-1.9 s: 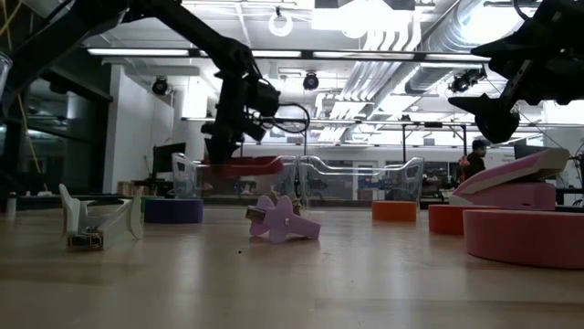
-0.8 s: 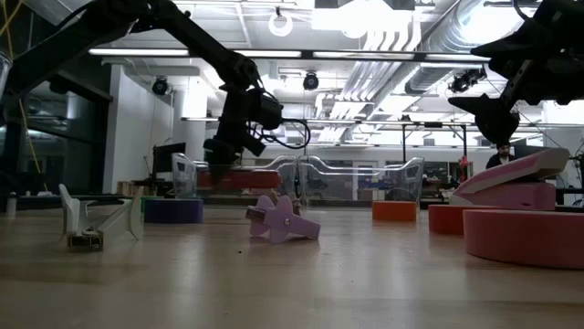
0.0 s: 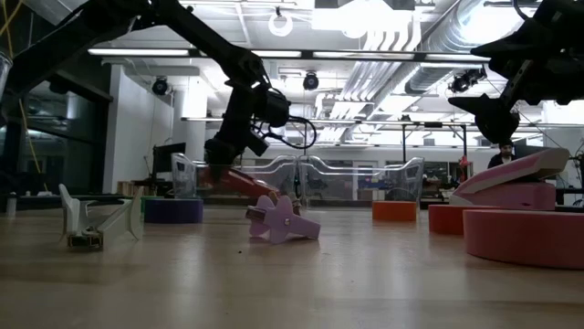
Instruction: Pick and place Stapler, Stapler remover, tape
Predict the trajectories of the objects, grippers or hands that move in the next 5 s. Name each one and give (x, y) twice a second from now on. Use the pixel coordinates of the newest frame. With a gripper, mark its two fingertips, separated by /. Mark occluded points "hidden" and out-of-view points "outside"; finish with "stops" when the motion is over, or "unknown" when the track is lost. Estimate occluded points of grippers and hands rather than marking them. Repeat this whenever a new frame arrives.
red stapler: (239, 183) (240, 183) (239, 184) (232, 194) stops
robot's left gripper: (221, 172)/(214, 177) (223, 167)/(216, 173) (225, 166)/(217, 175) (225, 162)/(216, 173) (250, 116)/(255, 122) (228, 79)/(241, 76) (189, 94)/(206, 85) (159, 151)/(175, 148) (151, 186)/(168, 189) (144, 199)/(159, 203) (146, 201)/(154, 204)

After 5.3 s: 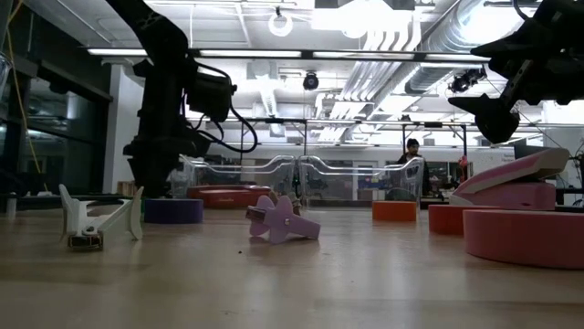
green tape roll: (157, 205) (157, 205) (177, 169) (197, 133) (217, 103) (236, 82) (256, 61) (267, 43) (270, 30) (274, 14) (274, 12)
robot's left gripper: (147, 202)/(152, 203) (148, 202)/(149, 202) (148, 191)/(149, 191) (182, 137)/(182, 135) (227, 83)/(227, 81) (247, 63)/(247, 60) (259, 47)/(260, 44) (267, 28)/(267, 25) (266, 18)/(266, 14) outside outside
robot's right gripper: (470, 55)/(449, 100) (470, 55)/(449, 100) (470, 55)/(449, 100) (470, 55)/(449, 100) (469, 56)/(449, 100) (459, 61)/(444, 103) (456, 42)/(440, 83) (431, 35)/(418, 73) (380, 20)/(375, 56) (346, 28)/(347, 63) (295, 17)/(301, 51)

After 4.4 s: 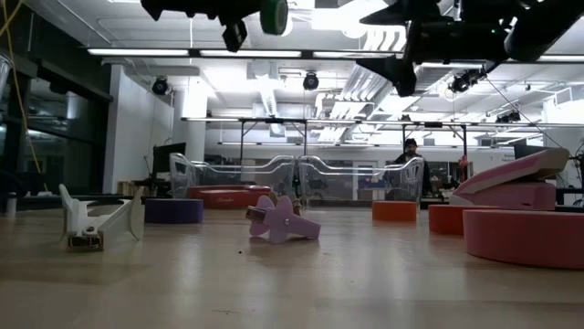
green tape roll: (274, 15) (274, 12) (274, 10) (275, 9) (275, 13) (276, 17) (278, 29) (297, 70) (316, 111) (324, 136) (329, 154)
robot's left gripper: outside outside outside outside outside (272, 4)/outside (273, 34)/(274, 11) (255, 69)/(266, 48) (223, 71)/(237, 59) (203, 54)/(213, 42) (190, 48)/(198, 35)
robot's right gripper: (355, 25)/(353, 61) (303, 15)/(308, 49) (281, 16)/(287, 50) (275, 16)/(281, 47) (277, 29)/(278, 34) (277, 29)/(278, 32) (279, 40)/(279, 43) (287, 79)/(288, 82) (320, 120)/(322, 122) (337, 151)/(339, 153) (336, 153)/(338, 155)

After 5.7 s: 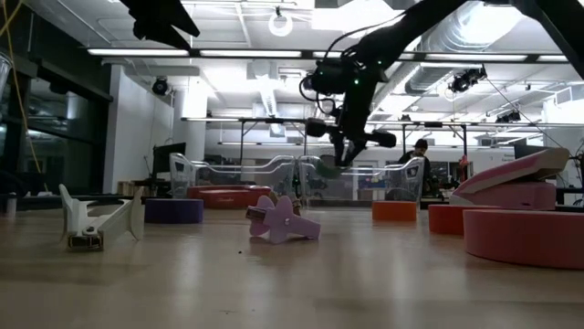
green tape roll: (329, 167) (341, 182) (339, 194) (339, 204) stops
robot's left gripper: (190, 48)/(198, 35) (190, 48)/(198, 35) (190, 48)/(198, 35) (190, 48)/(198, 35) (190, 49)/(198, 35) (191, 42)/(200, 26) (189, 21)/(190, 4) (184, 0)/outside outside outside outside
robot's right gripper: (340, 168)/(342, 169) (350, 182)/(353, 182) (342, 183)/(352, 184) (339, 175)/(351, 177) (322, 155)/(332, 159) (296, 115)/(304, 121) (336, 119)/(347, 120) (385, 134)/(397, 132) (448, 165)/(464, 155) (473, 182)/(496, 164) (474, 189)/(499, 173)

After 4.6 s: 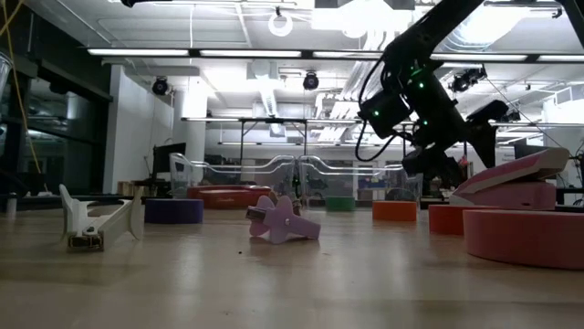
robot's right gripper: (472, 186)/(495, 169) (475, 186)/(501, 171) (472, 187)/(502, 178) (466, 181)/(496, 174) (451, 171)/(480, 173) (461, 186)/(489, 187) (465, 201)/(491, 201) (460, 210)/(486, 211) (461, 210)/(483, 211) (456, 200)/(479, 199) (452, 198)/(473, 193)

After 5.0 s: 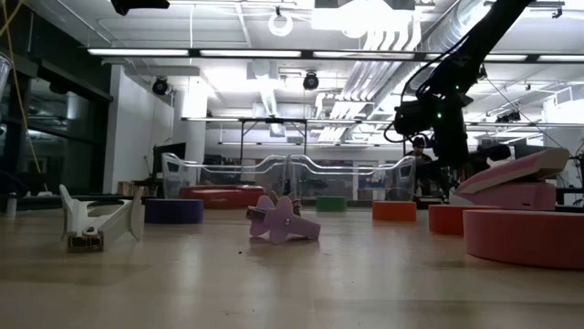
green tape roll: (331, 204) (331, 204) (330, 204) (330, 204) (330, 204) (328, 203) (324, 203) (322, 204) stops
clear plastic bin: (225, 183) (225, 183) (224, 183) (224, 183) (224, 183) (220, 183) (217, 183) stops
clear plastic bin: (351, 184) (351, 184) (350, 184) (350, 184) (350, 184) (347, 183) (344, 182) (342, 183) stops
small white staple remover: (460, 202) (459, 202) (457, 202) (454, 202) (454, 201) (450, 199) (442, 200) (436, 202) stops
robot's right gripper: (452, 198)/(473, 193) (447, 196)/(465, 191) (447, 203)/(466, 198) (453, 203)/(461, 201) (459, 203)/(459, 203) (459, 193)/(459, 193) (448, 193)/(459, 192) (431, 192)/(451, 195) (427, 194)/(447, 198) (425, 196)/(444, 201) (427, 200)/(441, 203)

